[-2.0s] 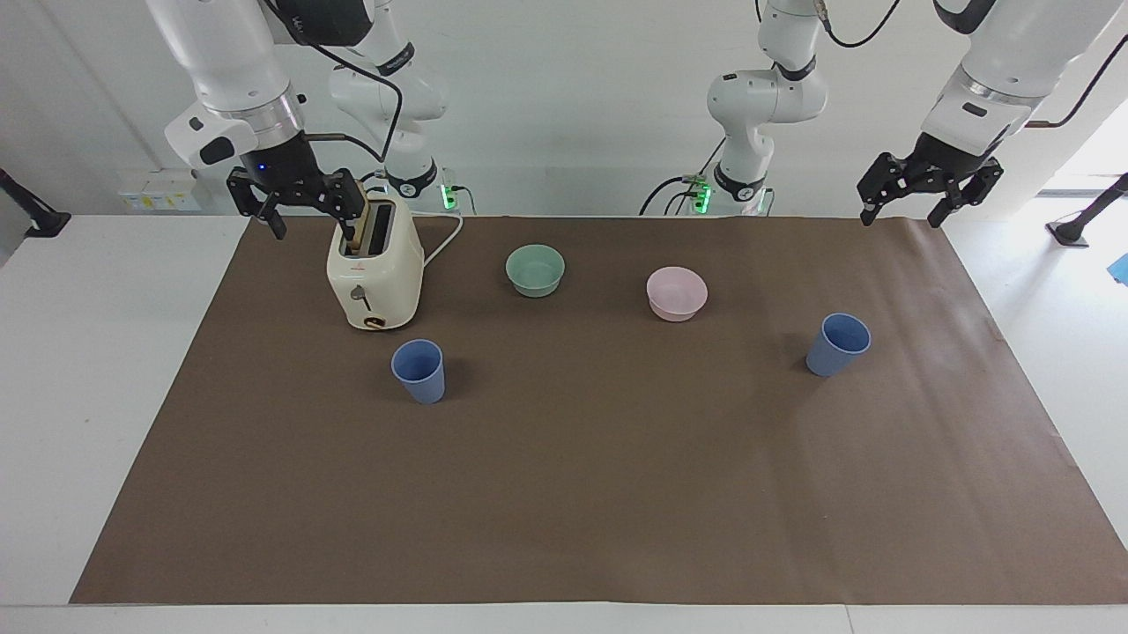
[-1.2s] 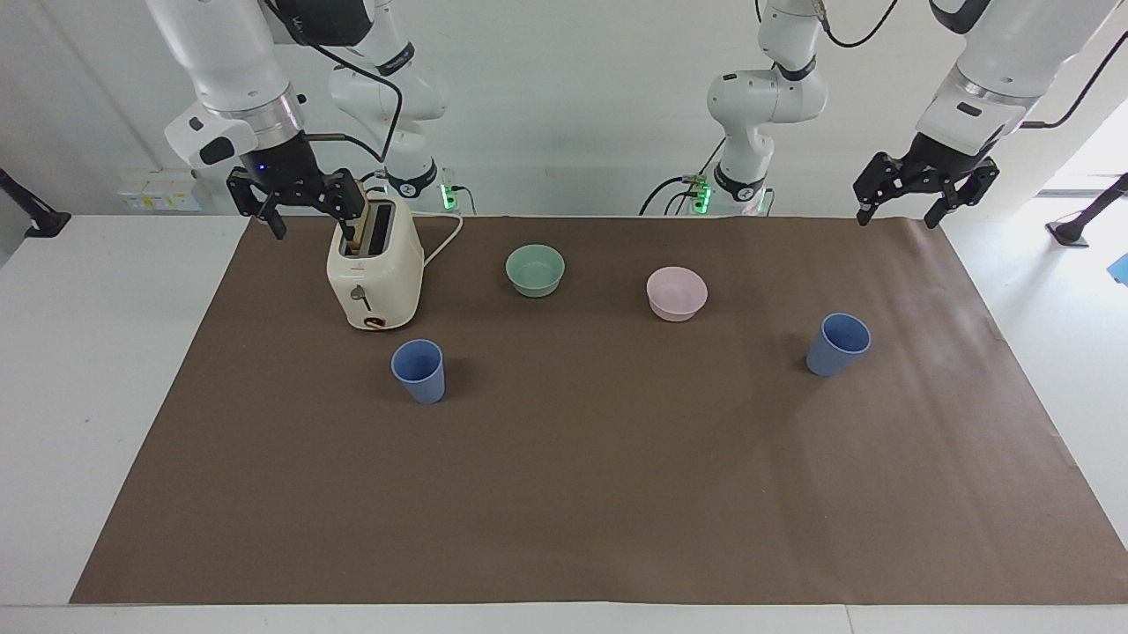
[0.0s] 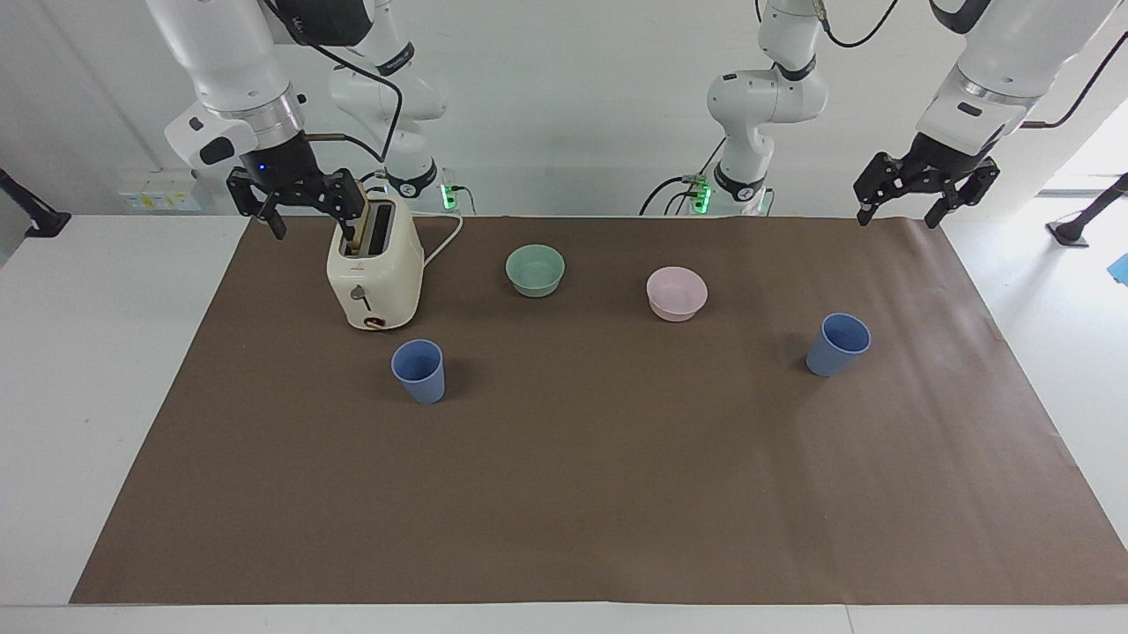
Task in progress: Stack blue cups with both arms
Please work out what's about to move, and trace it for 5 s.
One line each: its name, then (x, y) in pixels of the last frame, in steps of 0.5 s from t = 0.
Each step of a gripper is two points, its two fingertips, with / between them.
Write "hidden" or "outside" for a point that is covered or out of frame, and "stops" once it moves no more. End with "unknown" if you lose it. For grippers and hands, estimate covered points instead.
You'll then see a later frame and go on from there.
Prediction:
blue cup: (839, 343) (839, 343) (839, 343) (839, 343) (839, 343) (839, 343) (839, 343) (840, 344) (843, 348) (843, 339) (740, 322)
robot's left gripper: (866, 221)/(929, 222) (866, 221)/(929, 222) (866, 221)/(929, 222) (865, 222)/(928, 223) (869, 257)/(926, 256) (869, 305)/(920, 300) (852, 332)/(899, 327) (844, 340)/(886, 335) (861, 343)/(864, 343) (866, 331)/(868, 331) (756, 314)/(758, 314)

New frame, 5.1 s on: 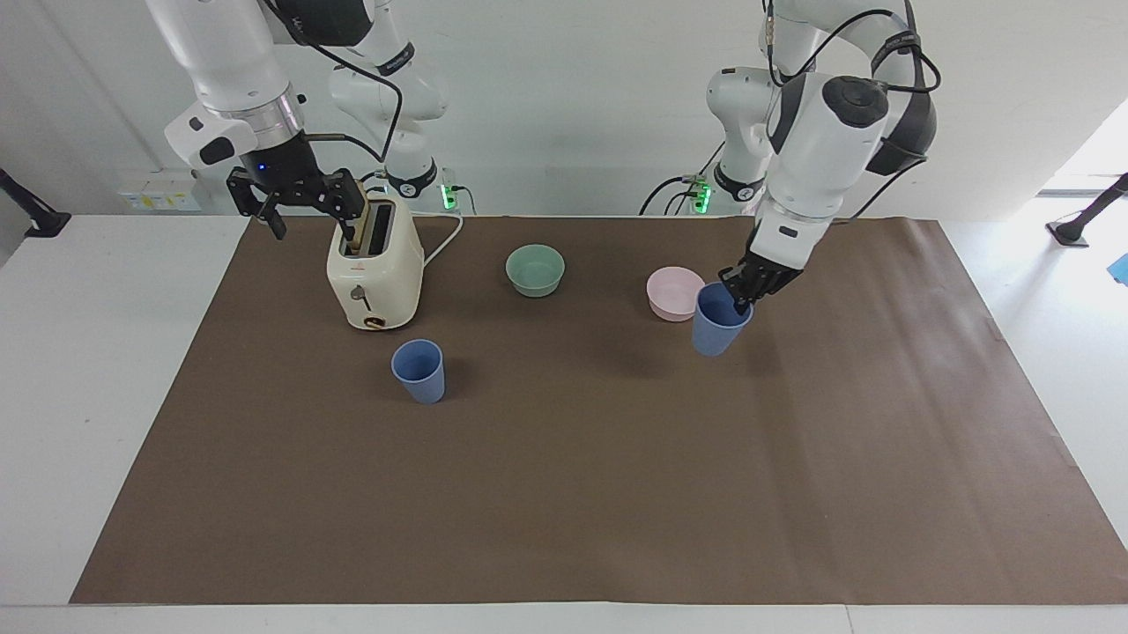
blue cup: (719, 319) (673, 321) (610, 355) (601, 364) stops
blue cup: (420, 370) (420, 370) (420, 370) (420, 370) (420, 370) (420, 370) (420, 370) (420, 370) (420, 370) (424, 370) (459, 375)
robot's left gripper: (740, 312)/(742, 312) (645, 341)/(647, 340) (623, 356)/(625, 355) (620, 361)/(623, 361) (616, 364)/(650, 358) (699, 325)/(750, 315) (795, 306)/(852, 303) (843, 258)/(904, 259) (857, 210)/(922, 212) stops
robot's right gripper: (285, 235)/(348, 236) (285, 235)/(348, 236) (285, 235)/(348, 236) (285, 235)/(348, 236) (284, 235)/(348, 237) (316, 279)/(375, 278) (342, 352)/(396, 351) (365, 370)/(415, 369) (373, 372)/(414, 372) (396, 377)/(401, 377) (445, 367)/(447, 367)

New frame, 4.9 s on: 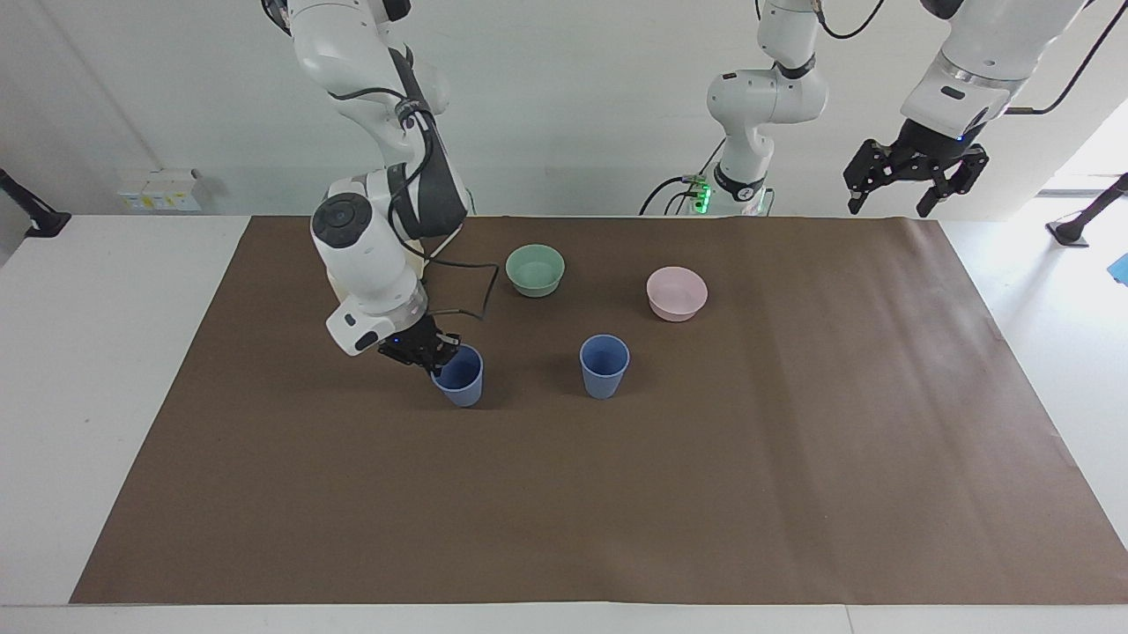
blue cup: (458, 375) (463, 373) (596, 321) (610, 322) (610, 326) (604, 340) (601, 345) (600, 350) (605, 359) stops
robot's right gripper: (440, 371)/(442, 371) (501, 335)/(504, 335) (583, 309)/(586, 309) (583, 319)/(586, 319) (584, 332)/(586, 332) (580, 335)/(582, 335) (575, 344)/(577, 344) (578, 356)/(581, 356) (563, 355)/(597, 356) (535, 343)/(589, 346) (427, 308)/(486, 314)

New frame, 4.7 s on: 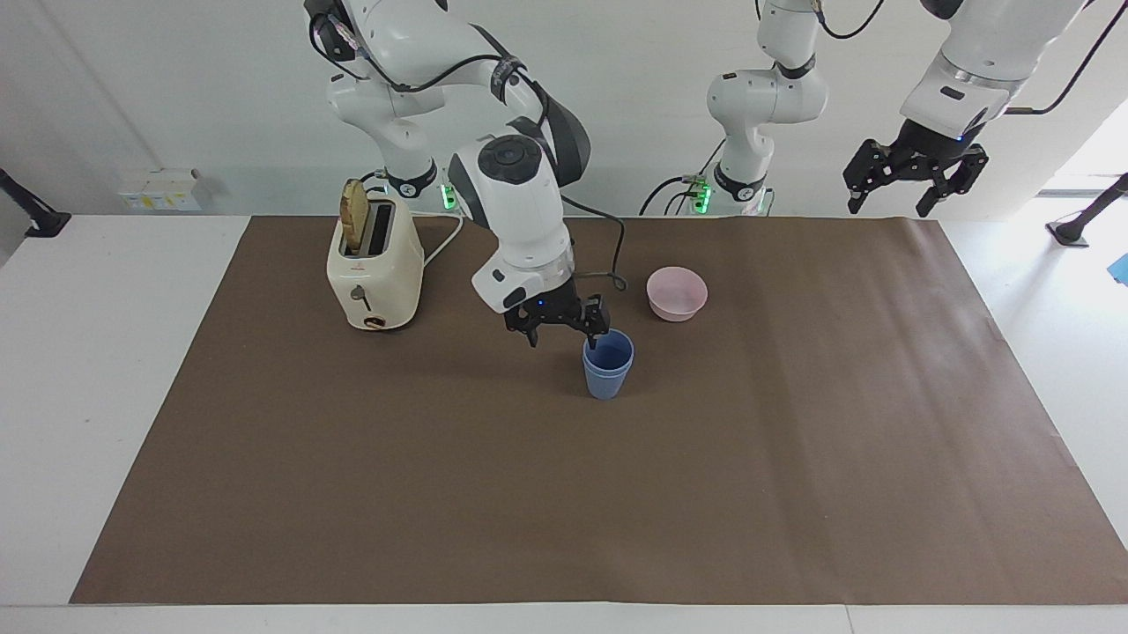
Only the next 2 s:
robot's right gripper: (500, 331)/(556, 336) (361, 276)/(424, 280) (280, 249)/(346, 248) (260, 249)/(327, 249) (261, 248)/(328, 248)

